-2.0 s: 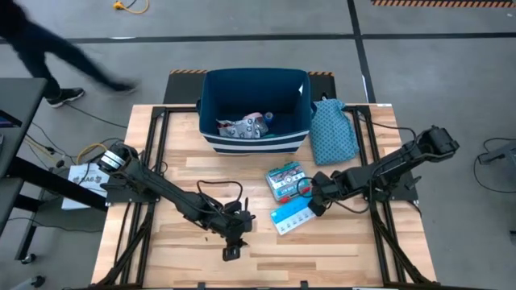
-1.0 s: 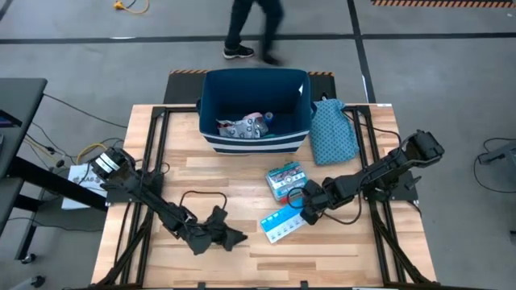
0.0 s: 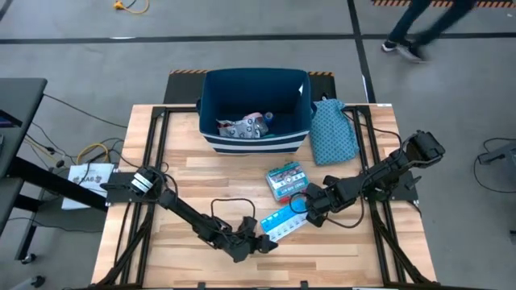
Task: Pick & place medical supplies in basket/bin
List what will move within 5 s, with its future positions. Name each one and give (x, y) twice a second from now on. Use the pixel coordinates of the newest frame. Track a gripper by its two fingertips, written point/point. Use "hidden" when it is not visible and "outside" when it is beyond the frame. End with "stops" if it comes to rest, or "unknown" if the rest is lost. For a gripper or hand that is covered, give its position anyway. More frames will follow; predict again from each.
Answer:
blue and white pill organizer: (285, 221) (285, 222) (285, 222) (285, 222) (285, 222) (285, 222) (278, 225) (274, 227) (275, 229) (276, 226) (273, 238)
robot's left gripper: (269, 244)/(278, 245) (260, 243)/(269, 244) (248, 230)/(255, 230) (255, 229)/(265, 228) (258, 229)/(268, 228) (259, 230)/(269, 229) (259, 229)/(268, 229) (261, 228)/(270, 227) (264, 229)/(270, 229) (266, 231)/(271, 232) (266, 242)/(269, 243)
robot's right gripper: (315, 203)/(315, 203) (315, 202)/(315, 202) (313, 204)/(313, 204) (311, 203)/(311, 203) (306, 204)/(306, 204) (311, 205)/(311, 205) (300, 213)/(300, 213) (295, 215)/(295, 215) (295, 214)/(295, 214) (301, 214)/(301, 214) (307, 220)/(307, 220)

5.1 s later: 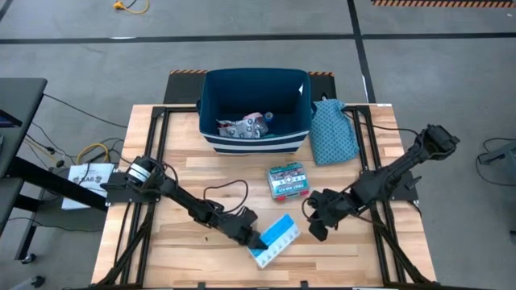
blue and white pill organizer: (272, 241) (269, 226) (266, 211) (258, 160) (234, 89) (241, 81) (253, 93) (260, 112) (262, 119) (274, 123) (274, 123)
robot's left gripper: (265, 247)/(268, 249) (265, 266)/(264, 268) (261, 245)/(254, 246) (254, 175)/(248, 179) (231, 102)/(231, 107) (232, 91)/(235, 95) (240, 94)/(243, 100) (247, 115)/(248, 121) (245, 111)/(247, 119) (240, 107)/(242, 117) (241, 85)/(245, 95)
robot's right gripper: (308, 221)/(308, 221) (305, 219)/(305, 219) (305, 219)/(305, 219) (298, 200)/(298, 200) (288, 168)/(288, 168) (287, 130)/(287, 130) (297, 113)/(297, 113) (297, 111)/(297, 111) (298, 106)/(298, 106) stops

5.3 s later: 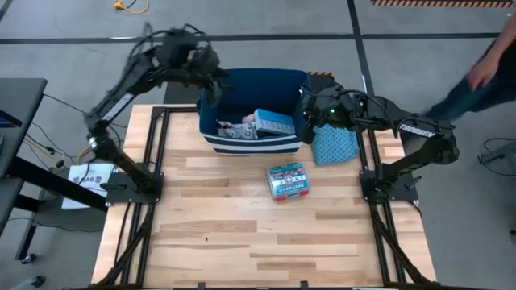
robot's left gripper: (230, 77)/(235, 88) (216, 101)/(222, 112) (221, 134)/(223, 146) (223, 161)/(222, 174) (223, 168)/(221, 181) (223, 166)/(222, 179) (223, 163)/(222, 175) (222, 157)/(223, 169) (229, 162)/(231, 174) (235, 167)/(237, 180) (234, 165)/(237, 177)
robot's right gripper: (297, 107)/(297, 107) (293, 102)/(293, 102) (292, 96)/(292, 96) (295, 114)/(295, 114) (295, 149)/(295, 149) (296, 155)/(296, 155) (290, 163)/(291, 162) (302, 179)/(309, 171) (301, 185)/(310, 180) (298, 194)/(306, 190) (307, 184)/(317, 180)

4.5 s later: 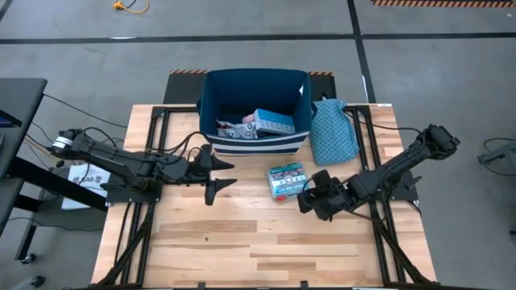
teal first aid kit: (288, 181) (288, 181) (288, 181) (288, 181) (288, 181) (288, 181) (288, 181) (276, 182) (266, 183) (262, 184) (260, 184)
robot's left gripper: (235, 167)/(237, 180) (234, 165)/(237, 177) (235, 176)/(238, 188) (236, 179)/(239, 191) (231, 178)/(233, 191) (235, 184)/(237, 196) (235, 183)/(237, 195) (231, 182)/(233, 194) (231, 178)/(232, 190) (228, 182)/(230, 194) (229, 185)/(232, 196)
robot's right gripper: (298, 194)/(306, 190) (307, 184)/(317, 180) (310, 177)/(319, 173) (314, 177)/(318, 174) (317, 174)/(317, 174) (314, 178)/(314, 178) (310, 182)/(310, 182) (303, 185)/(303, 185) (288, 189)/(288, 189) (279, 199)/(279, 199) (286, 198)/(286, 198)

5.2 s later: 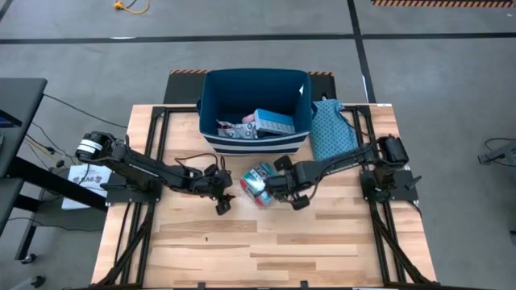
teal first aid kit: (260, 184) (260, 185) (259, 186) (258, 186) (258, 186) (258, 186) (258, 186) (258, 186) (258, 186) (256, 186) (249, 188)
robot's left gripper: (232, 186)/(235, 197) (225, 191)/(231, 201) (224, 192)/(229, 202) (225, 202)/(233, 209) (222, 192)/(229, 198) (223, 197)/(228, 204) (222, 184)/(228, 189) (224, 183)/(229, 183) (232, 183)/(238, 183) (238, 183)/(244, 183) (239, 182)/(245, 182)
robot's right gripper: (287, 186)/(287, 186) (281, 174)/(281, 174) (275, 173)/(275, 173) (276, 183)/(276, 183) (278, 184)/(278, 184) (278, 188)/(278, 188) (279, 186)/(279, 186) (279, 185)/(279, 185) (279, 184)/(279, 184) (275, 184)/(275, 184) (266, 187)/(266, 187)

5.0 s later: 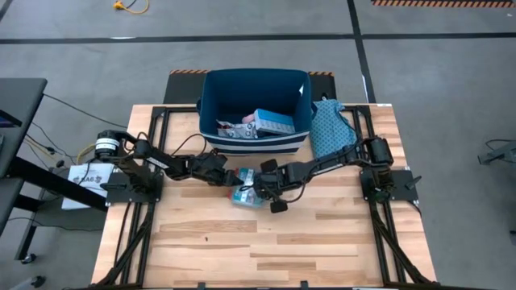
robot's left gripper: (239, 182)/(245, 182) (241, 181)/(247, 182) (242, 184)/(247, 185) (241, 186)/(247, 187) (241, 187)/(247, 187) (243, 189)/(246, 190) (249, 191)/(249, 191) (250, 192)/(250, 192) (249, 192)/(249, 192) (250, 193)/(250, 193) (253, 193)/(253, 193)
robot's right gripper: (266, 187)/(266, 187) (262, 192)/(262, 192) (261, 190)/(261, 190) (262, 190)/(262, 190) (261, 189)/(261, 189) (264, 192)/(264, 192) (268, 196)/(268, 196) (264, 198)/(264, 198) (263, 197)/(263, 197) (263, 194)/(263, 194) (269, 189)/(269, 189)

